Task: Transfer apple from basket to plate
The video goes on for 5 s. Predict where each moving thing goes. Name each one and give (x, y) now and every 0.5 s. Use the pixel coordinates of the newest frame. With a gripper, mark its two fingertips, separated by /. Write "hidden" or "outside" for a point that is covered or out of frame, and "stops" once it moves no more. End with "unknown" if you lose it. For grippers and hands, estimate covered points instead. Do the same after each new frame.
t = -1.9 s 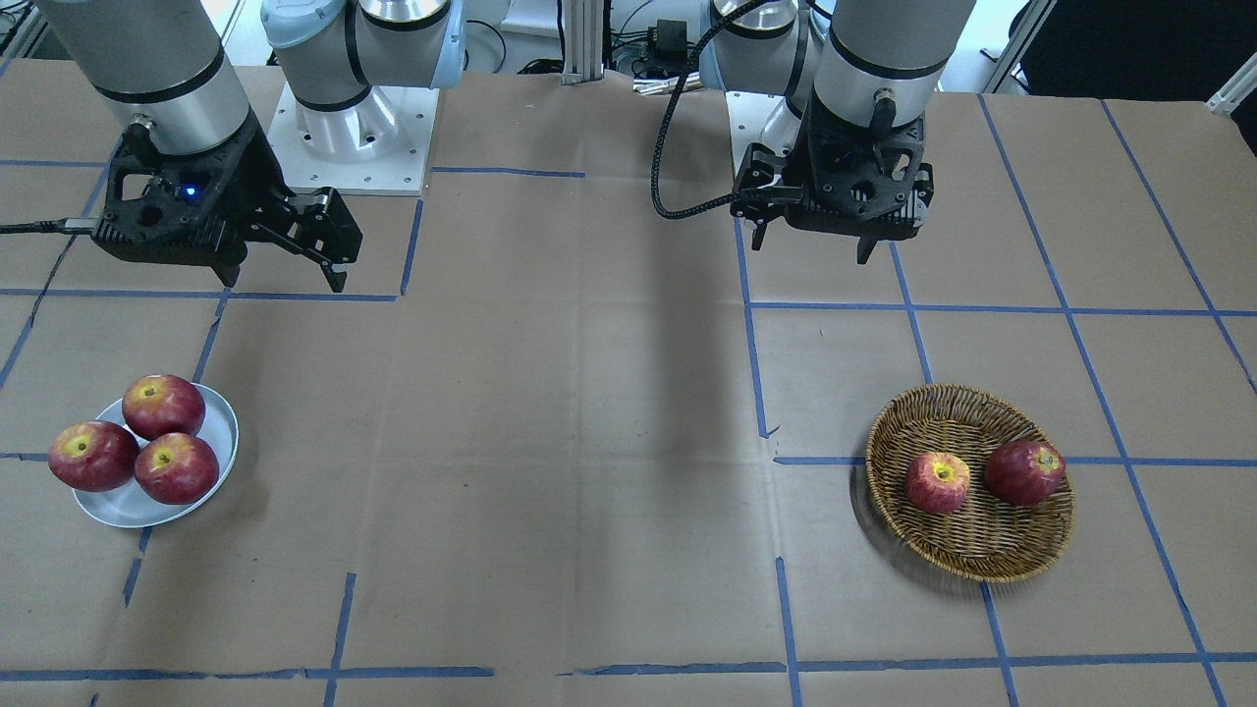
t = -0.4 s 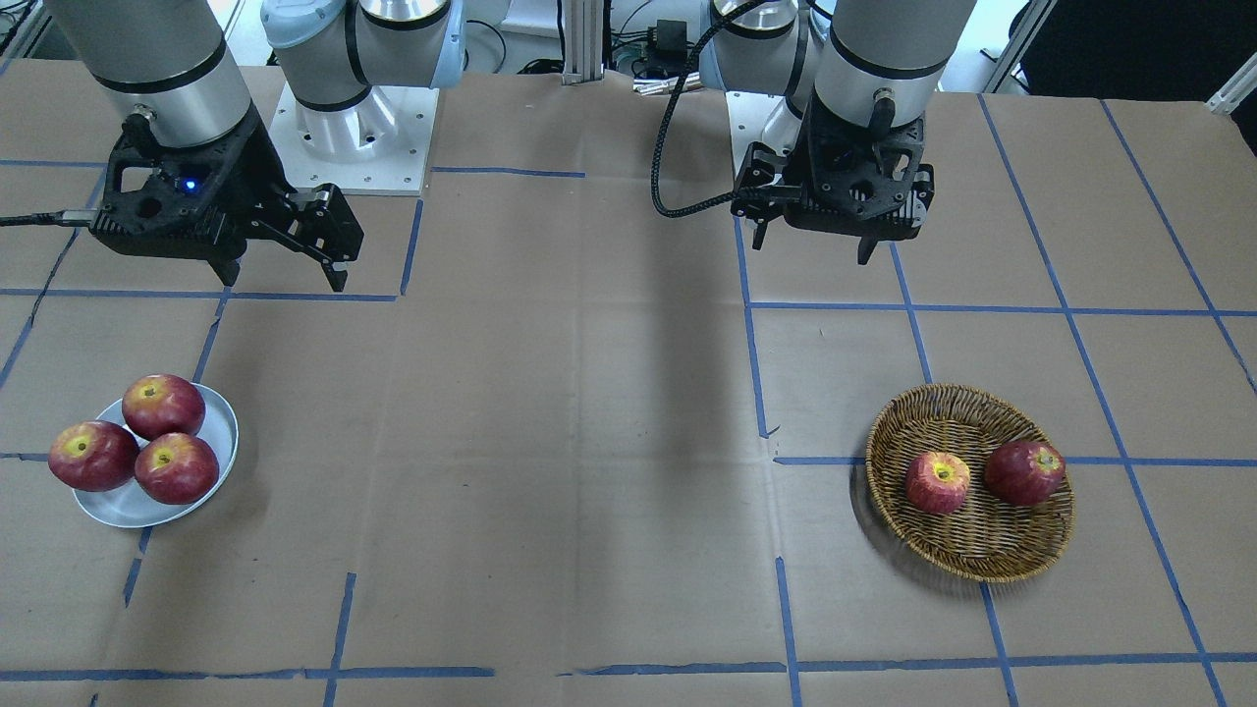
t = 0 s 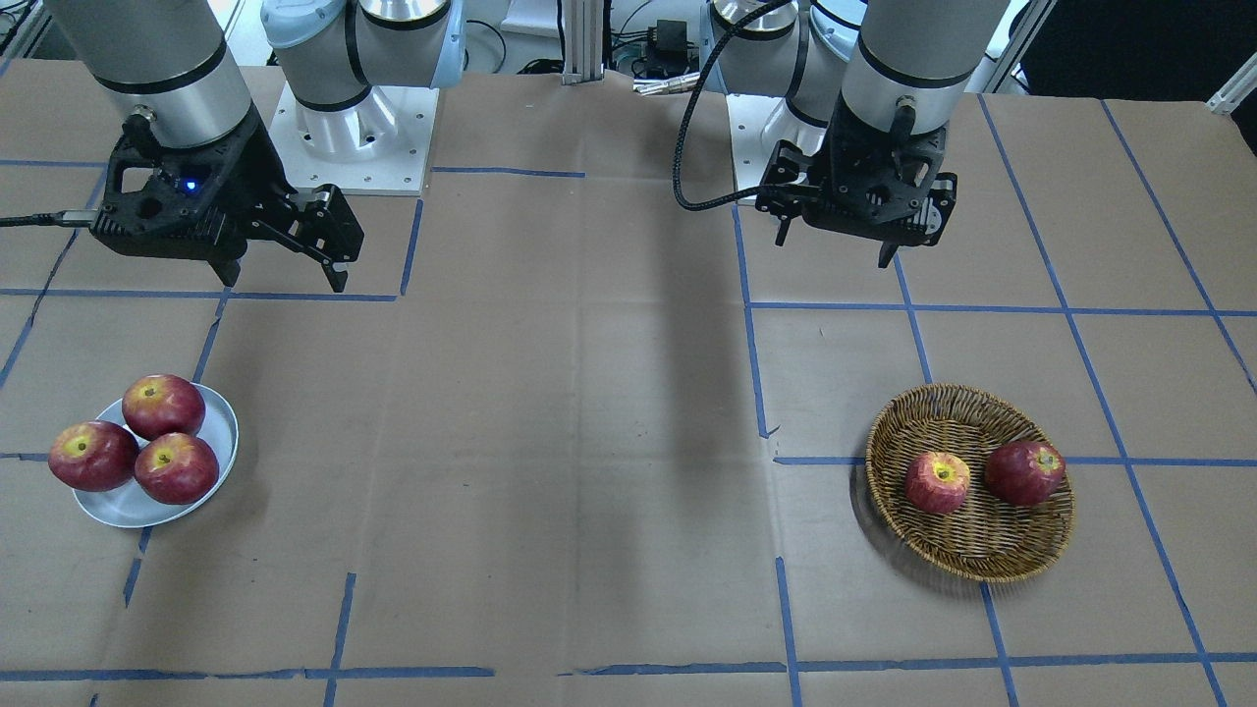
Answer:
robot's left gripper: (876, 261)/(783, 241) (937, 283)/(851, 260) (967, 343)/(890, 320) (976, 420)/(904, 397) (972, 474)/(902, 451) (966, 502)/(901, 479) (923, 493)/(882, 482) (757, 473)/(712, 466) (600, 478)/(560, 471) (590, 473)/(549, 466) (622, 454)/(548, 443)

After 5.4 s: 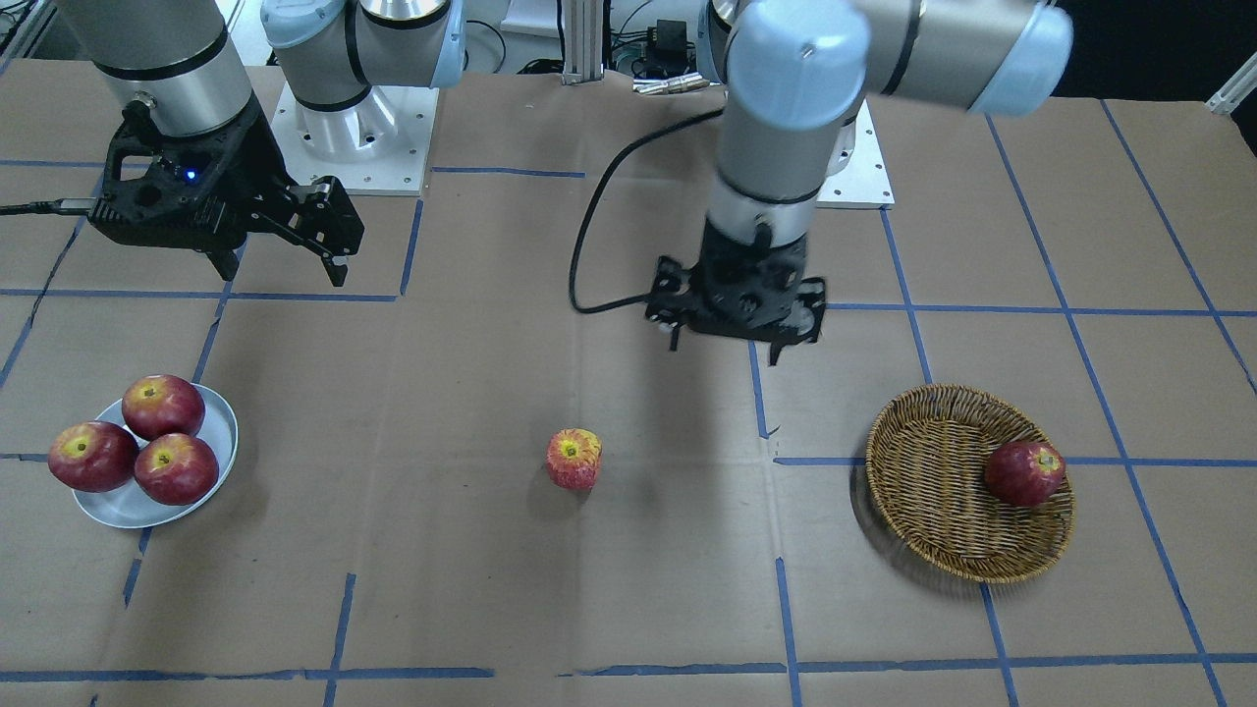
small red-yellow apple: (573, 458) (573, 458) (573, 458) (573, 458) (573, 458) (572, 460) (519, 461) (403, 458) (286, 456) (157, 443) (100, 431)
robot's left gripper: (767, 360)/(678, 346) (918, 237)/(823, 221) (920, 244)/(828, 229) (913, 264)/(822, 249) stops
robot's right gripper: (338, 278)/(238, 272) (355, 292)/(256, 283) (502, 361)/(412, 351) (585, 436)/(506, 425) (602, 462)/(530, 453) (594, 459)/(531, 451) (583, 467)/(541, 462) (548, 470)/(500, 463) (354, 453)/(298, 447) (180, 445)/(120, 445) (127, 420)/(72, 423)

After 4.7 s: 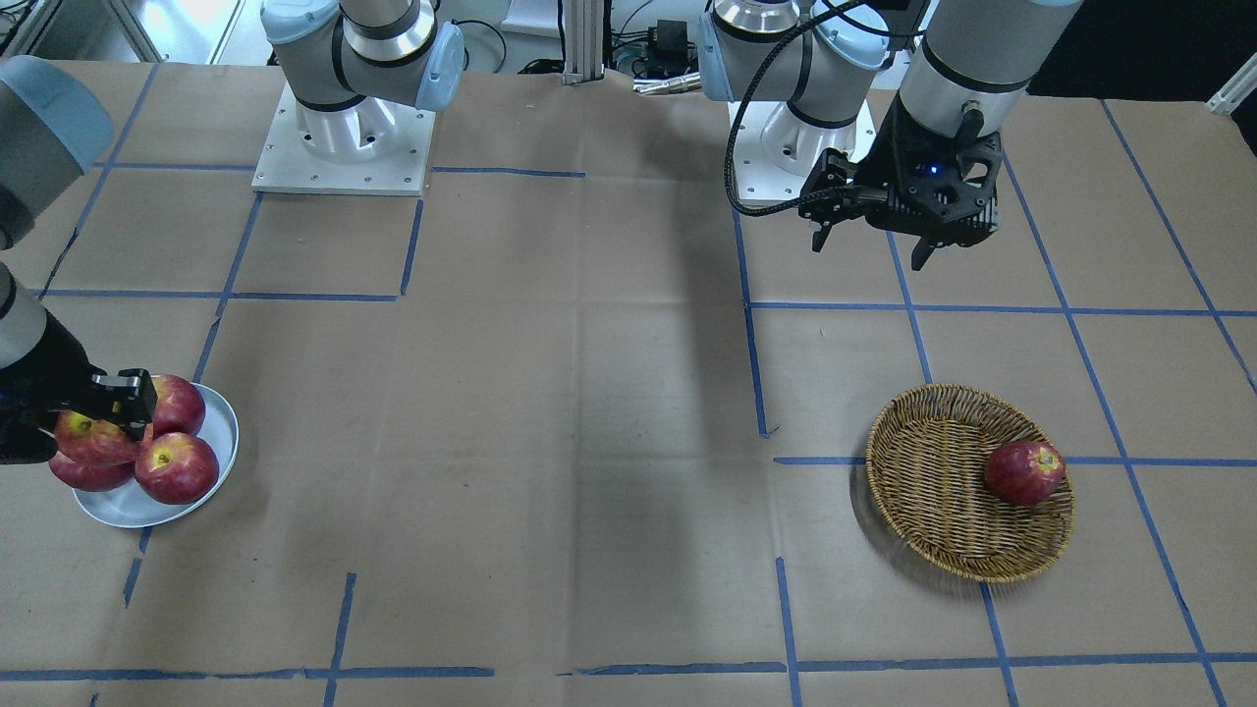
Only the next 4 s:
small red-yellow apple: (94, 434) (105, 429) (111, 426) stops
robot's right gripper: (138, 430)/(79, 432) (132, 422)/(79, 425) (143, 423)/(92, 425) (138, 426)/(87, 428) (136, 423)/(52, 425) (105, 396)/(2, 399) (191, 324)/(85, 327) (307, 281)/(203, 279) (327, 278)/(224, 275)

